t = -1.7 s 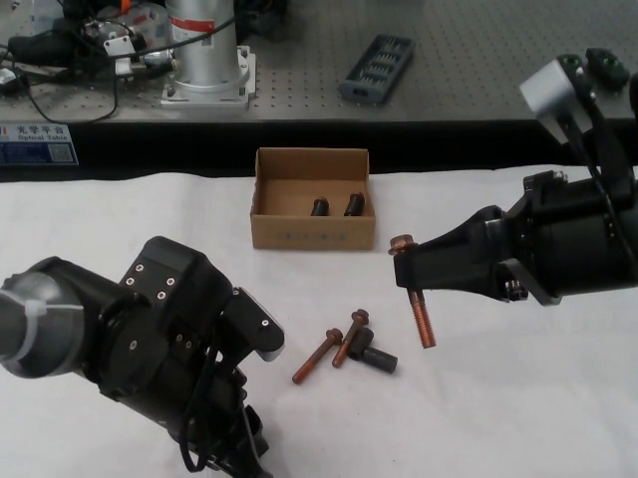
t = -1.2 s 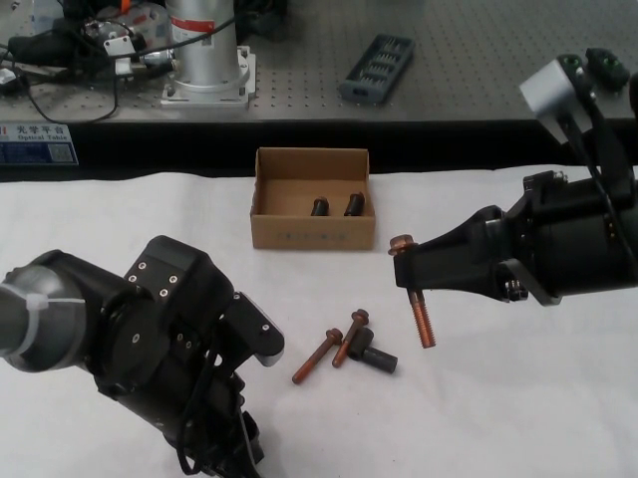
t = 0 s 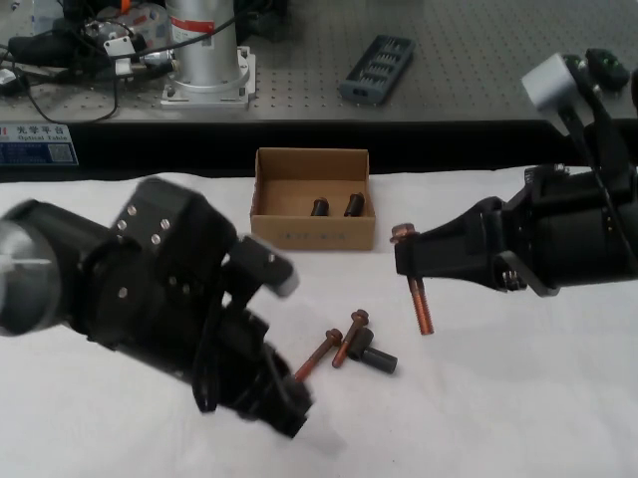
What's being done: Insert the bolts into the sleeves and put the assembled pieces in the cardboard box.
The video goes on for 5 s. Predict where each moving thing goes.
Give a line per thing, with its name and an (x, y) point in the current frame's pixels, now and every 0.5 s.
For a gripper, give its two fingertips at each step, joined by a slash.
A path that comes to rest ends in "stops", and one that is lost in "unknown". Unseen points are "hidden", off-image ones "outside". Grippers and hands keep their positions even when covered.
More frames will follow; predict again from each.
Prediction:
copper bolt: (414, 278) (412, 238) (410, 199) (409, 175) (405, 171) (403, 169) (405, 165) (409, 160) (416, 152) (409, 165) (403, 166)
black sleeve: (296, 402) (333, 344) (370, 286) (387, 262) (390, 258) (391, 249) (393, 234) (394, 226) (397, 212) (404, 190) (400, 182)
robot's left gripper: (284, 405)/(294, 417) (350, 338)/(360, 347) (392, 257)/(402, 261) (398, 258)/(407, 261) (398, 251)/(408, 255) (402, 238)/(411, 242) (401, 229)/(410, 233) (396, 218)/(407, 221) (393, 205)/(405, 208) (402, 176)/(413, 178) (403, 175)/(414, 176)
robot's right gripper: (406, 261)/(409, 262) (410, 220)/(414, 221) (407, 175)/(411, 177) (408, 156)/(412, 158) (406, 147)/(410, 149) (403, 142)/(407, 145) (403, 145)/(406, 148) (409, 141)/(413, 145) (427, 131)/(431, 135) (412, 146)/(416, 149) (399, 148)/(416, 160)

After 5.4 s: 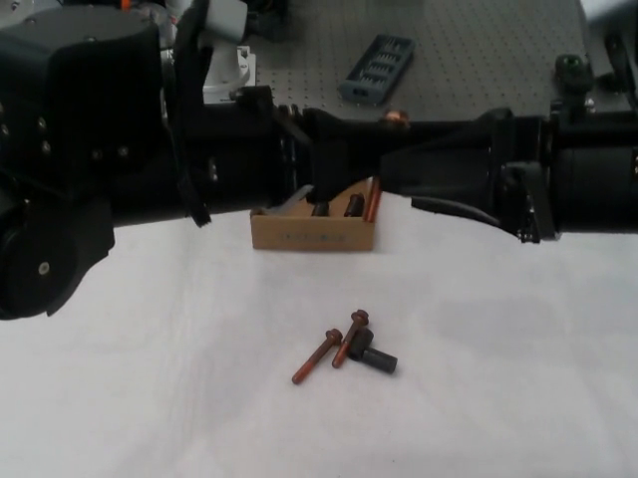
copper bolt: (384, 165) (343, 154) (293, 145) (304, 191) (292, 205) (284, 202) stops
black sleeve: (387, 151) (347, 139) (295, 134) (307, 180) (297, 200) (288, 197) stops
robot's left gripper: (394, 141)/(406, 142) (338, 118)/(351, 120) (302, 124)/(311, 123) (314, 177)/(323, 176) (310, 173)/(331, 168) (310, 138)/(310, 138) (217, 196)/(218, 196) (127, 364)/(128, 364) (110, 353)/(110, 353) (115, 333)/(115, 333) (117, 323)/(117, 324)
robot's right gripper: (390, 163)/(415, 181) (448, 253)/(475, 260) (553, 257)/(555, 258) (556, 256)/(558, 257) (556, 256)/(558, 257) (548, 264)/(550, 264) (581, 331)/(583, 331) (596, 338)/(598, 338) (522, 335)/(524, 335) (402, 336)/(421, 322) (395, 372)/(411, 351)

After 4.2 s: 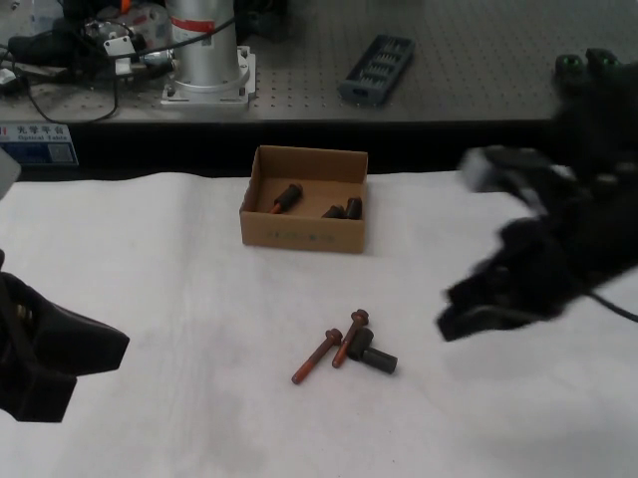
black sleeve: (379, 360) (379, 360) (379, 360) (379, 360) hidden hidden hidden hidden (505, 355) (544, 388) (542, 385)
robot's left gripper: (113, 341)/(113, 342) (115, 333)/(115, 333) (117, 323)/(117, 324) (117, 323)/(117, 324) (117, 323)/(117, 324) (117, 323)/(117, 324) (117, 323)/(117, 324) (174, 312)/(176, 314) (274, 314)/(297, 331) (322, 292)/(344, 305) (324, 327)/(345, 340)
robot's right gripper: (451, 334)/(453, 334) (409, 352)/(427, 332) (376, 367)/(390, 343) (373, 354)/(384, 328) (375, 372)/(386, 347) (392, 365)/(398, 353) (406, 369)/(410, 360) (422, 333)/(429, 325) (511, 370)/(517, 359) (559, 419)/(566, 408) (546, 400)/(553, 389)

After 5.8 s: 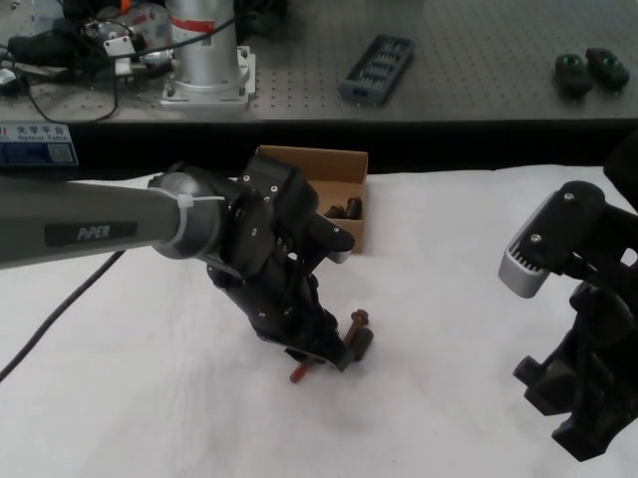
black sleeve: (539, 379) (539, 379) (539, 379) (489, 349) (405, 298) (322, 246) (292, 229) (294, 226) (293, 222) stops
copper bolt: (315, 356) (307, 350) (300, 316) (296, 263) (289, 209) (282, 155) (280, 132) (281, 132) (280, 136) (277, 141) (275, 146)
robot's left gripper: (320, 329)/(340, 346) (325, 333)/(341, 347) (328, 330)/(334, 334) (302, 239)/(309, 242) (267, 143)/(272, 140) (280, 131)/(283, 128) (278, 106)/(281, 104) (280, 109)/(283, 106) (280, 109)/(283, 106) (279, 118)/(282, 115) (272, 131)/(274, 128)
robot's right gripper: (545, 399)/(552, 388) (545, 399)/(552, 388) (545, 399)/(552, 388) (505, 386)/(512, 375) (373, 304)/(378, 296) (283, 240)/(289, 235) (286, 240)/(292, 236) (288, 231)/(295, 227) (289, 228)/(295, 224) (289, 224)/(296, 221) (283, 231)/(290, 228)

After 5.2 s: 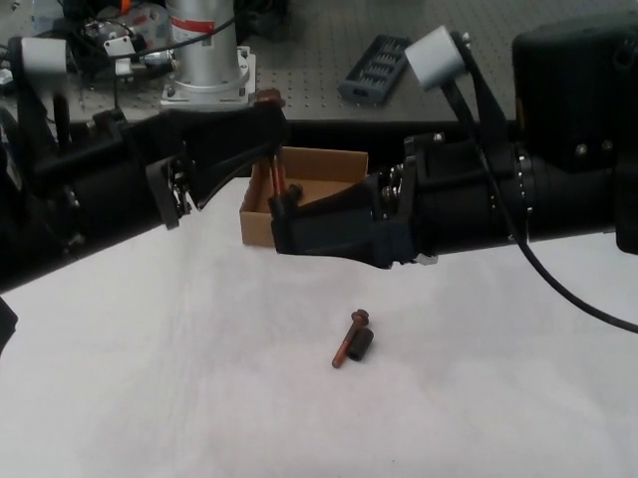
black sleeve: (287, 222) (297, 215) (307, 218) (312, 233) (314, 234) (316, 220) (322, 191) (321, 138) (317, 133) (320, 174) (310, 196)
copper bolt: (274, 148) (278, 146) (287, 157) (296, 184) (304, 202) (313, 215) (324, 204) (323, 150) (318, 141) (321, 181) (310, 202)
robot's left gripper: (272, 131)/(274, 128) (270, 125)/(272, 122) (280, 144)/(282, 142) (294, 184)/(296, 182) (298, 198)/(299, 197) (296, 211)/(303, 202) (286, 207)/(292, 195) (119, 135)/(117, 126) (33, 200)/(33, 197) (20, 264)/(21, 261) (19, 263)/(20, 261)
robot's right gripper: (279, 226)/(285, 223) (291, 208)/(297, 206) (305, 212)/(310, 211) (307, 237)/(310, 235) (306, 239)/(310, 236) (306, 214)/(310, 211) (310, 207)/(314, 204) (311, 133)/(317, 134) (312, 129)/(319, 131) (313, 189)/(320, 191) (310, 169)/(330, 174)

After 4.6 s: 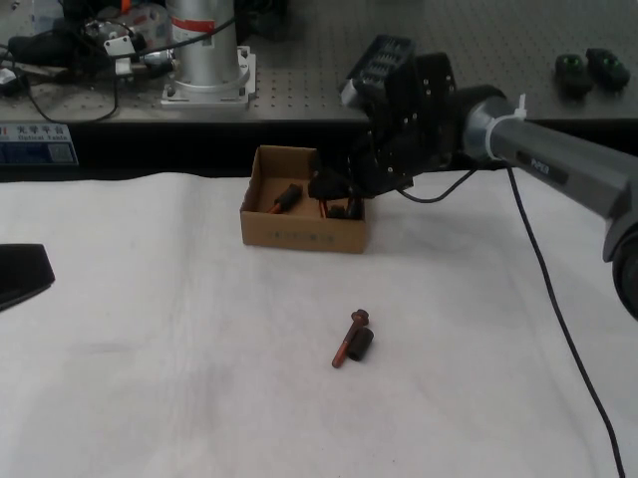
black sleeve: (320, 183) (310, 197) (310, 202) stops
copper bolt: (321, 190) (310, 203) stops
robot's left gripper: (20, 264)/(21, 262) (18, 263)/(20, 260) (11, 256)/(14, 255) outside outside/(3, 313) outside/(2, 313) outside/(2, 313) outside/(2, 313) outside/(2, 313) (8, 319)/(12, 318) (7, 319)/(12, 318)
robot's right gripper: (316, 191)/(322, 193) (309, 163)/(329, 167) (353, 181)/(377, 181) (382, 192)/(409, 189) (493, 380)/(523, 367) (423, 316)/(459, 325) (374, 359)/(398, 366) (345, 321)/(368, 329) (357, 334)/(379, 341) (356, 340)/(378, 348) (355, 342)/(377, 351)

